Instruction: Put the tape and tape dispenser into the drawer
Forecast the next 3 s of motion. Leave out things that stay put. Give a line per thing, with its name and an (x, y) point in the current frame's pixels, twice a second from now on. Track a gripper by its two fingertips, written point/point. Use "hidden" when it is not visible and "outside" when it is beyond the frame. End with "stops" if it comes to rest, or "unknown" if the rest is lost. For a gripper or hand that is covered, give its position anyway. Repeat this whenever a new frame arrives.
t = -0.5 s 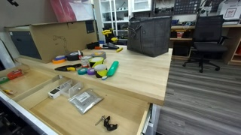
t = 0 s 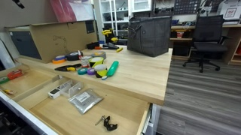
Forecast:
gripper: (24, 8)/(21, 7) (24, 15)/(21, 15) (19, 25)/(14, 26) (18, 32)/(10, 34) (16, 35)/(7, 35) (14, 35)/(6, 35) unknown

